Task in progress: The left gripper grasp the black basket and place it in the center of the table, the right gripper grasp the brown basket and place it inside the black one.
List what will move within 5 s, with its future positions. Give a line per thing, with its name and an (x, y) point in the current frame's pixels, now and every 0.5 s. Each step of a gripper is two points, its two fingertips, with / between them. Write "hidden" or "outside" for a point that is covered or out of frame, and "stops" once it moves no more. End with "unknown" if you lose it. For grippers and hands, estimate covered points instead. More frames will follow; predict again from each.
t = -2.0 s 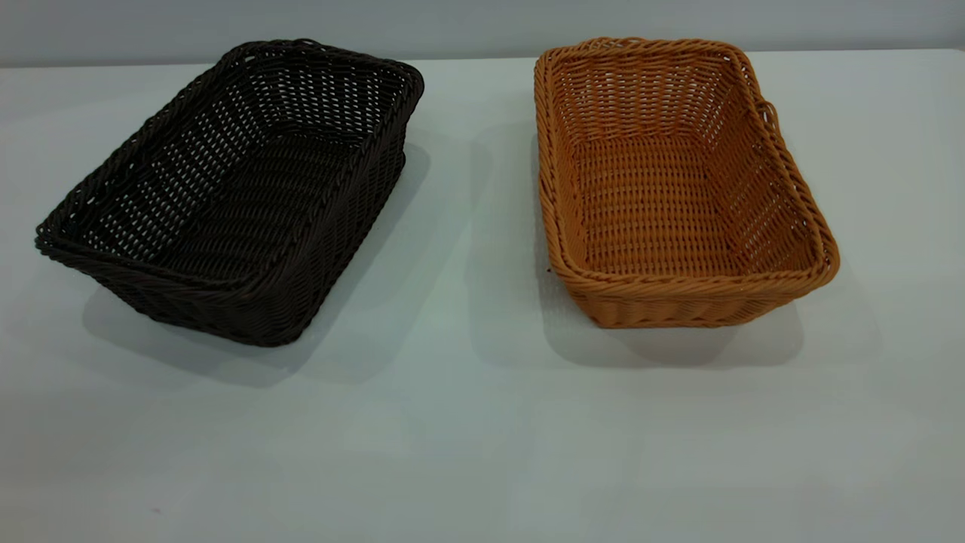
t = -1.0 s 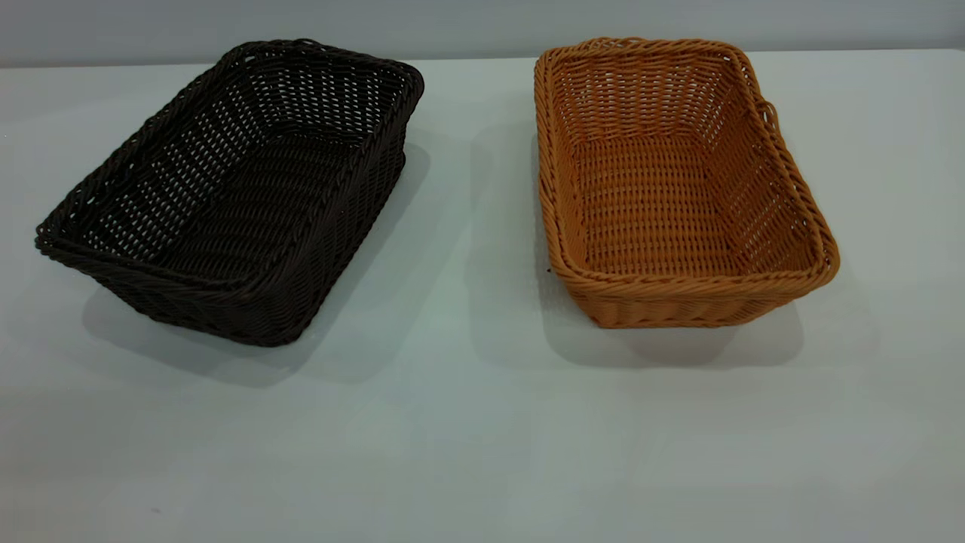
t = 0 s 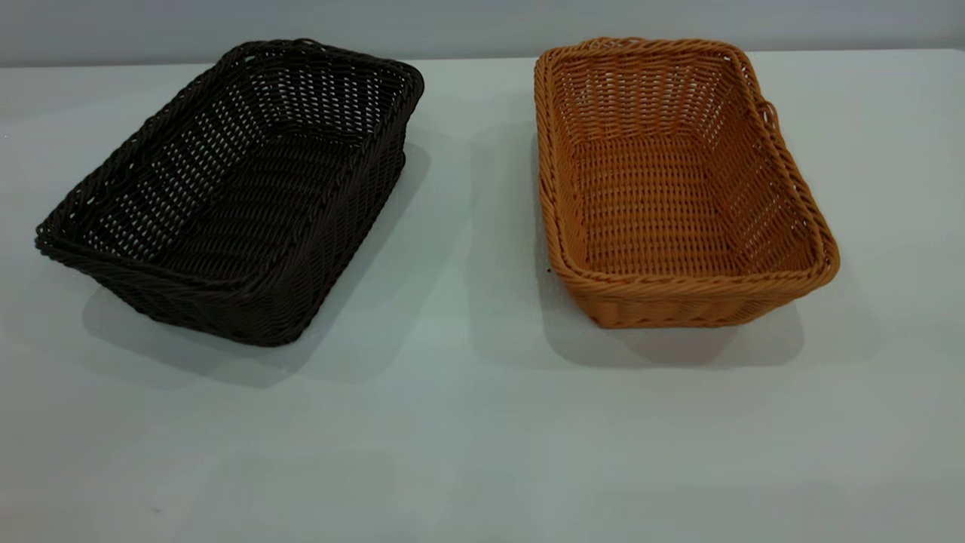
black wicker basket: (235, 190) (235, 190) (235, 190) (235, 190) (235, 190) (239, 181) (242, 172) (243, 170) stops
brown wicker basket: (675, 183) (675, 183) (675, 183) (675, 183) (675, 183) (675, 183) (675, 183) (675, 183) (675, 183) (626, 177) (688, 100)
robot's left gripper: outside outside outside (87, 69)/(140, 76) (140, 150)/(185, 158) (178, 161)/(185, 163) (185, 145)/(191, 147) (185, 141)/(192, 144) (185, 139)/(192, 142) (185, 139)/(192, 142) (184, 129)/(190, 132)
robot's right gripper: outside outside outside outside outside outside (940, 118)/outside (733, 215)/(786, 287) (688, 282)/(727, 347) (701, 279)/(706, 289) (763, 173)/(766, 180)

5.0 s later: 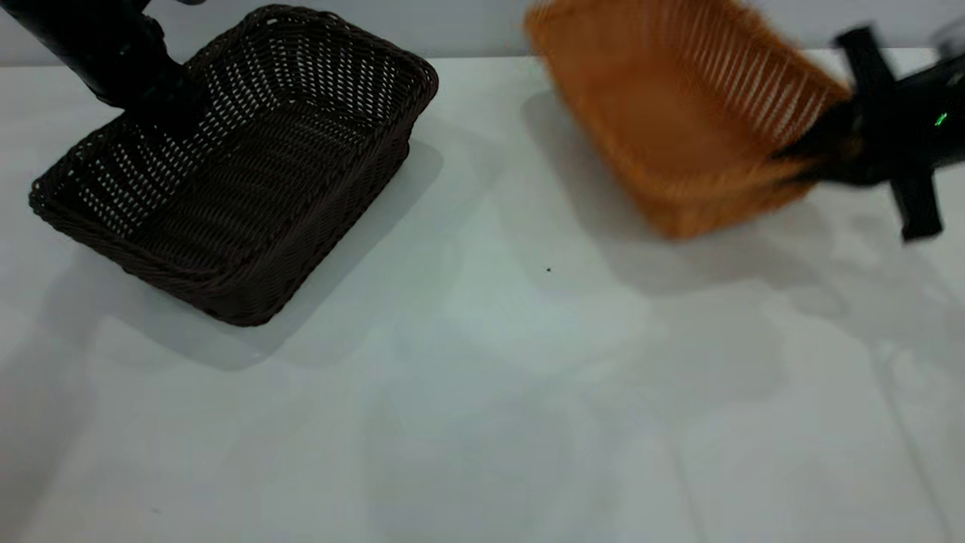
black wicker basket: (240, 164) (306, 198) (372, 232) (377, 247) (382, 262) (383, 265) (383, 265) (383, 265) (324, 286) (309, 291) (309, 291)
brown wicker basket: (688, 100) (694, 50) (701, 0) (698, 0) (696, 0) (631, 29) (546, 68) (462, 107) (373, 151) (332, 144) (278, 204)
robot's left gripper: (184, 129)/(190, 132) (297, 125)/(300, 132) (399, 158)/(398, 166) (421, 180)/(420, 188) (422, 174)/(417, 206) (372, 68)/(386, 100) outside/(184, 11) outside outside stops
robot's right gripper: (763, 173)/(766, 180) (799, 34)/(800, 42) (802, 26)/(804, 34) (801, 27)/(803, 36) (799, 27)/(801, 35) (800, 33)/(802, 41) (783, 46)/(786, 55) (654, 133)/(659, 141) (574, 181)/(581, 188) (545, 141)/(553, 146) (500, 193)/(508, 198)

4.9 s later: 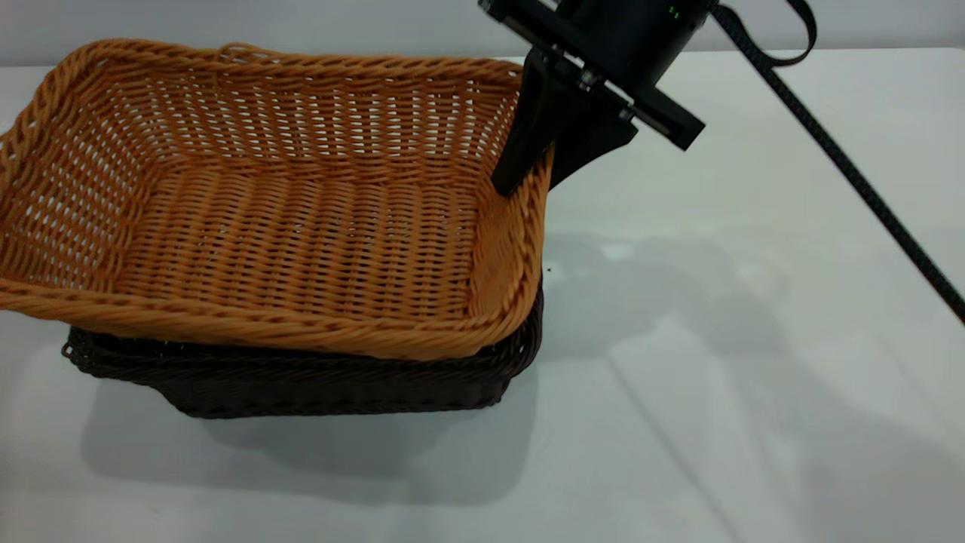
black wicker basket: (309, 291) (311, 290) (312, 290) (352, 279) (413, 275) (431, 275) stops
brown wicker basket: (274, 202) (296, 216) (302, 233) (349, 222) (411, 216) (428, 218) stops
robot's right gripper: (502, 187)/(510, 192) (508, 199)/(516, 203) (517, 224)/(525, 228) (552, 224)/(560, 227) (616, 205)/(624, 207) (627, 194)/(635, 196) (604, 193)/(655, 206) outside outside outside outside

